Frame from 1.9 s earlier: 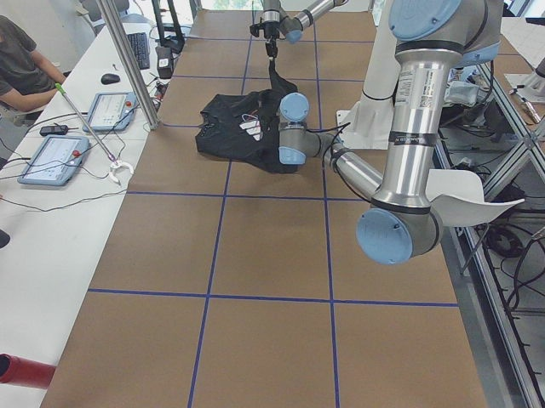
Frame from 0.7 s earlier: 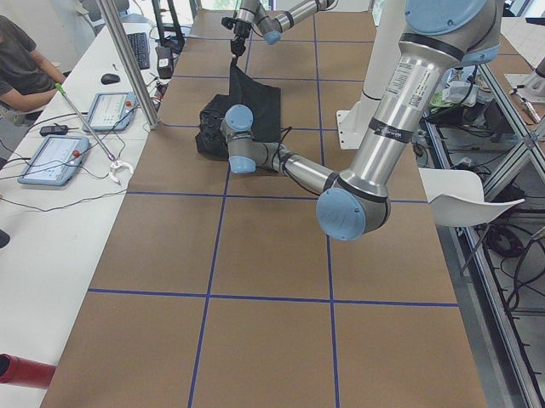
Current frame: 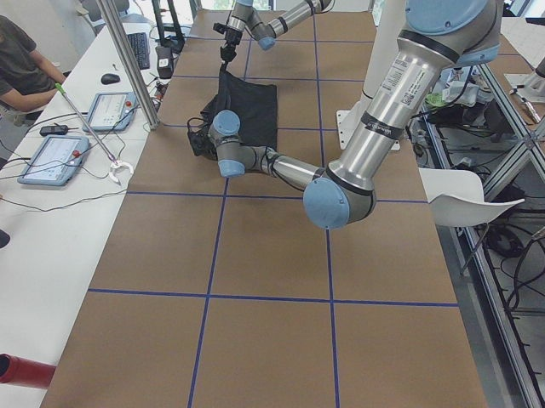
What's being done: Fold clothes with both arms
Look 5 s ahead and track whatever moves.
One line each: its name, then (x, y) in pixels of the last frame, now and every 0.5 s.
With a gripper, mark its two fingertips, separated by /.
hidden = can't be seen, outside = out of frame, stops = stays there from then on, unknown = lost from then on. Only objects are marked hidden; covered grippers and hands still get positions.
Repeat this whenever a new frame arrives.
robot's left gripper: (210, 148)/(210, 148) (207, 155)/(207, 154) (206, 155)/(206, 154) (205, 147)/(204, 146) (204, 142)/(203, 141) (204, 142)/(203, 141) (203, 145)/(203, 144) (204, 149)/(202, 141) (205, 151)/(199, 130) (203, 146)/(196, 125) (203, 143)/(197, 121)
robot's right gripper: (224, 69)/(224, 69) (220, 71)/(220, 72) (216, 72)/(217, 72) (214, 74)/(215, 74) (216, 74)/(216, 74) (218, 74)/(218, 74) (220, 75)/(220, 75) (220, 75)/(221, 76) (219, 74)/(226, 75) (232, 74)/(241, 75) (256, 82)/(264, 80)

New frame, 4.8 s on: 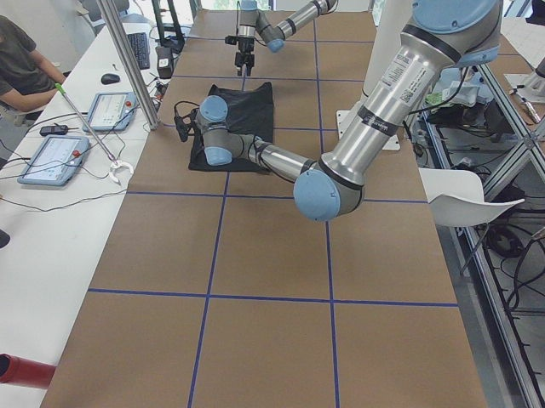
black t-shirt: (234, 129) (234, 129) (234, 129) (234, 129) (234, 129) (234, 129) (234, 129) (234, 129) (234, 129) (238, 129) (247, 128)
robot's left gripper: (203, 143)/(196, 122) (204, 141)/(198, 119) (205, 138)/(199, 116) (206, 137)/(200, 115) (204, 136)/(198, 114) (202, 136)/(196, 113) stops
robot's right gripper: (249, 79)/(257, 79) (260, 83)/(269, 79) (259, 84)/(270, 79) (261, 88)/(271, 83) (262, 89)/(270, 85) (263, 89)/(269, 86) (265, 88)/(269, 86) (262, 87)/(272, 83) (265, 92)/(274, 87) (267, 92)/(271, 89) (268, 83)/(268, 83)

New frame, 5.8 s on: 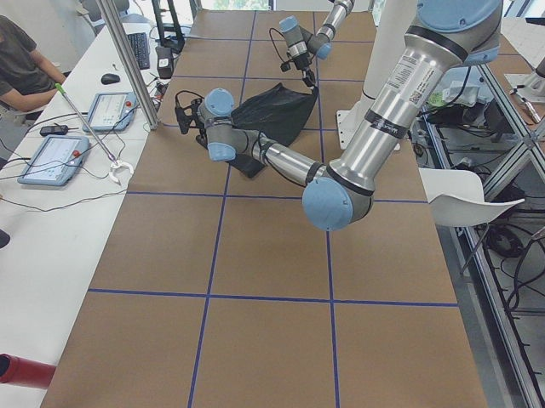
black t-shirt: (261, 127) (269, 127) (277, 127) (277, 127) (277, 127) (278, 127) (278, 127) (278, 127) (278, 127) (272, 126) (265, 126)
robot's left gripper: (201, 136)/(195, 114) (203, 140)/(196, 118) (211, 140)/(204, 118) (246, 151)/(240, 130) (251, 166)/(245, 147) (250, 175)/(244, 157) (254, 176)/(249, 159) (252, 174)/(249, 165) (251, 163)/(251, 163) (235, 152)/(235, 152) (211, 132)/(211, 132)
robot's right gripper: (316, 94)/(316, 94) (341, 106)/(341, 106) (323, 99)/(326, 97) (286, 78)/(293, 79) (276, 73)/(283, 75) (273, 75)/(281, 76) (271, 75)/(278, 76) (269, 76)/(277, 76) (269, 76)/(277, 77) (268, 76)/(276, 76) (264, 73)/(273, 74)

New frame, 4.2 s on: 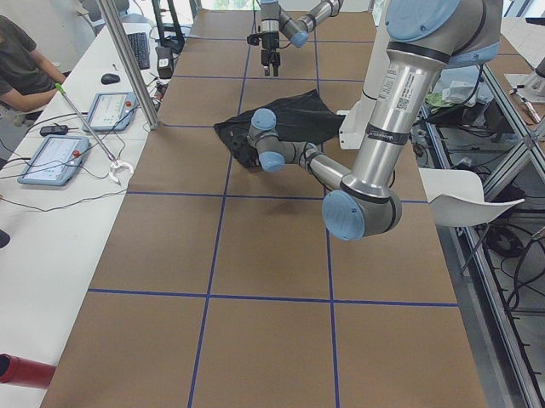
black t-shirt: (278, 127) (270, 126) (263, 125) (258, 125) stops
robot's left gripper: (249, 160)/(249, 160) (226, 148)/(226, 147) (206, 126)/(206, 126) (196, 128)/(196, 127) (193, 129)/(192, 115) (198, 141)/(198, 121) (212, 148)/(213, 127) (217, 147)/(218, 126) (217, 155)/(219, 133) stops
robot's right gripper: (268, 76)/(276, 77) (267, 75)/(275, 75) (264, 73)/(272, 73) (263, 72)/(271, 73) (260, 71)/(268, 72) (249, 75)/(255, 73) (244, 83)/(249, 78) (284, 99)/(285, 89) (299, 111)/(298, 97) stops

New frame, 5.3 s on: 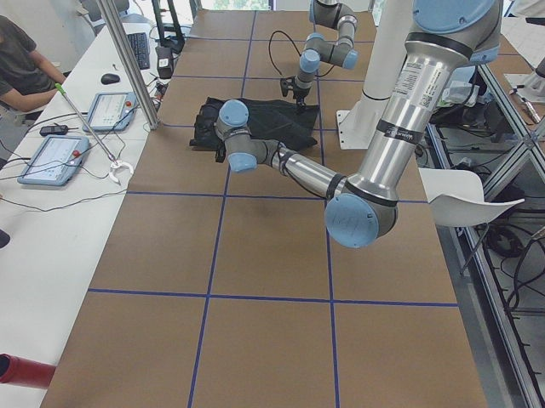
robot's right gripper: (299, 114)/(296, 99) (298, 112)/(295, 97) (298, 111)/(295, 97) (296, 109)/(293, 95) (294, 103)/(291, 89) (294, 100)/(290, 86) (304, 105)/(299, 92) stops

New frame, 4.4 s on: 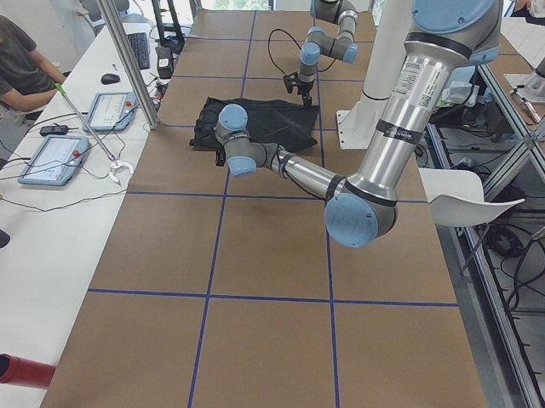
robot's right gripper: (306, 109)/(300, 95) (304, 107)/(299, 94) (300, 103)/(296, 90) (296, 100)/(293, 86) (290, 93)/(287, 80) (282, 97)/(279, 85) (272, 105)/(269, 92) (265, 107)/(262, 94) (264, 105)/(261, 91) (262, 101)/(259, 88) (270, 107)/(267, 94)

